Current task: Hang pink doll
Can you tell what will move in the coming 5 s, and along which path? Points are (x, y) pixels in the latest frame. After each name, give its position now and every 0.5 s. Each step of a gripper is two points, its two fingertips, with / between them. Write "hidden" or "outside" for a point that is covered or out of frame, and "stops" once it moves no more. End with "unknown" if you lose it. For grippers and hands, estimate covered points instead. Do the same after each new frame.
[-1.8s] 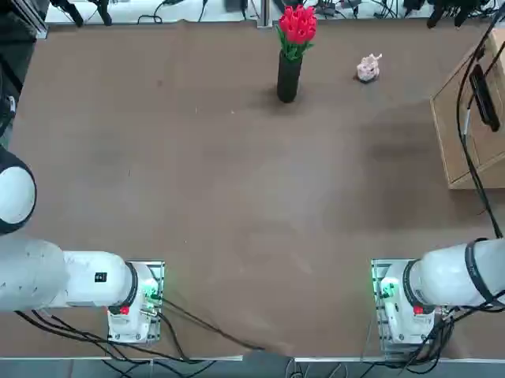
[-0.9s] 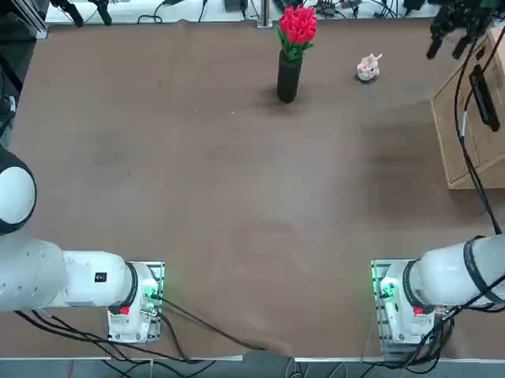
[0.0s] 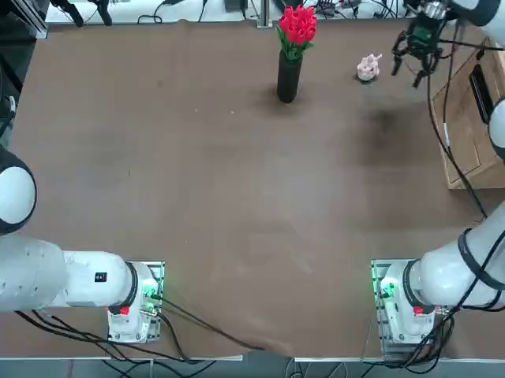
pink plush doll: (368, 68) (368, 68) (368, 68) (368, 68) (368, 68) (368, 68) (368, 68) (368, 68) (368, 69) (368, 69) (393, 61)
right gripper: (394, 75)/(415, 87) (375, 52)/(384, 73) (370, 52)/(377, 74) (365, 51)/(369, 74) (360, 58)/(364, 81) (362, 61)/(366, 80) (362, 62)/(366, 79) (363, 63)/(366, 79) (363, 65)/(365, 78) (363, 65)/(365, 78) (385, 57)/(388, 69)

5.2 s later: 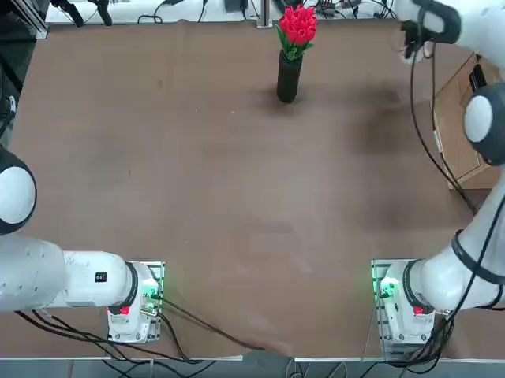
pink plush doll: (413, 52) (436, 57) (451, 59) (456, 61) (456, 63) (455, 67) stops
right gripper: (405, 47)/(407, 58) (429, 53)/(431, 65) (444, 54)/(445, 67) (447, 56)/(449, 70) (447, 59)/(449, 73) (446, 62)/(447, 75) (443, 64)/(446, 80) (437, 61)/(446, 80) (429, 54)/(443, 77) (414, 46)/(438, 61) (424, 15)/(453, 21)

